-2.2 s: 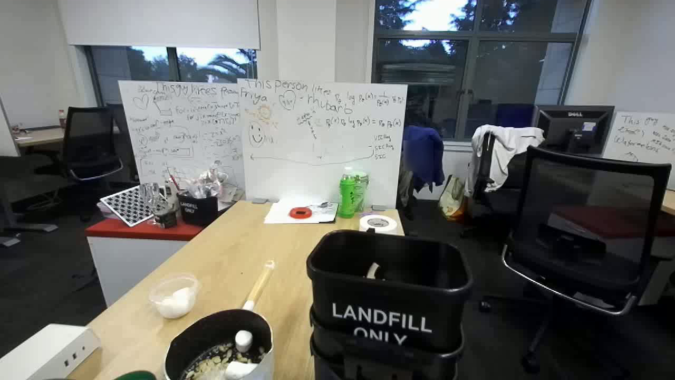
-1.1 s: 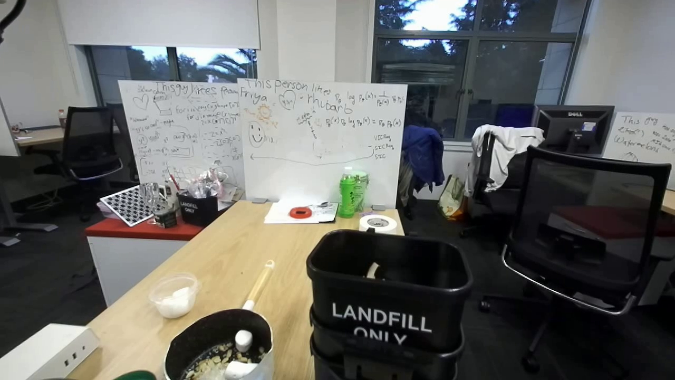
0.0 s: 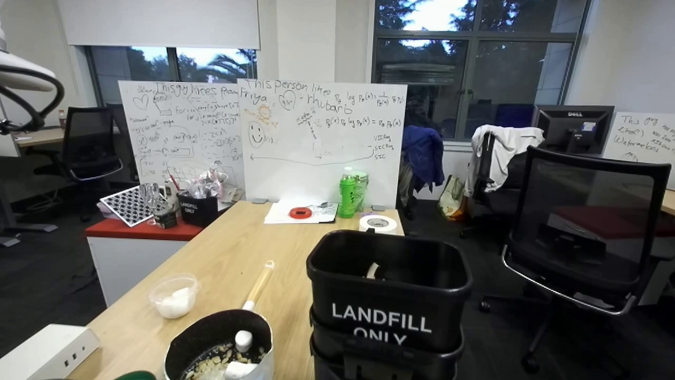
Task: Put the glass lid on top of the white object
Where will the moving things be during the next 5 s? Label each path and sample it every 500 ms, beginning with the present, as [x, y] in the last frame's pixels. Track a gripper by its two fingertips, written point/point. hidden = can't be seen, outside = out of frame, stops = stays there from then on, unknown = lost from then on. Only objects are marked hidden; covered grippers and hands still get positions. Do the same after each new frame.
black robot gripper: outside outside [14, 301]/[22, 282] [19, 307]/[27, 288] [28, 332]/[33, 311] [33, 355]/[37, 333] [36, 367]/[37, 344] [36, 374]/[45, 358] [39, 379]/[53, 372] [43, 379]/[59, 377] outside

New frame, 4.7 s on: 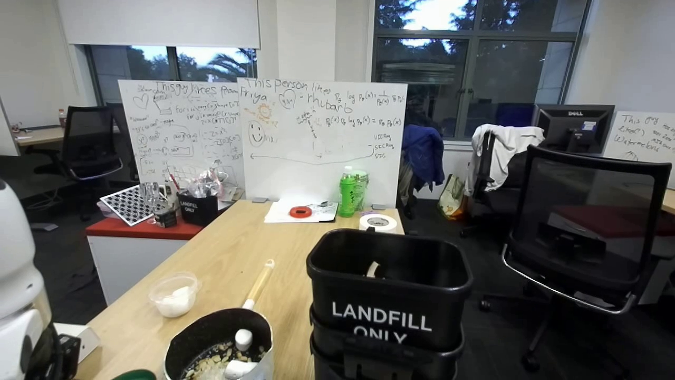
glass lid with wooden knob: hidden hidden hidden [13, 377] [13, 372] [14, 367] [20, 360] [25, 355] stops
black robot gripper: [44, 379]/[60, 379] outside outside outside outside outside outside [9, 358]/[30, 334] [12, 357]/[32, 332] [9, 362]/[33, 332] [4, 368]/[32, 330]

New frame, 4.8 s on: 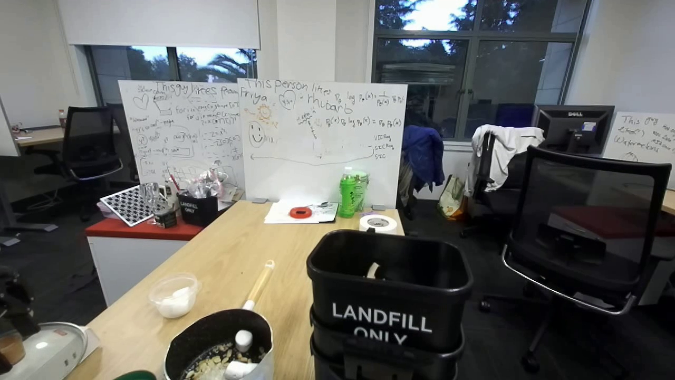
black robot gripper: [3, 370]/[35, 331] [5, 363]/[27, 329] [7, 356]/[21, 326] [5, 357]/[21, 325] [0, 361]/[22, 324] [0, 357]/[17, 321] outside outside outside outside outside

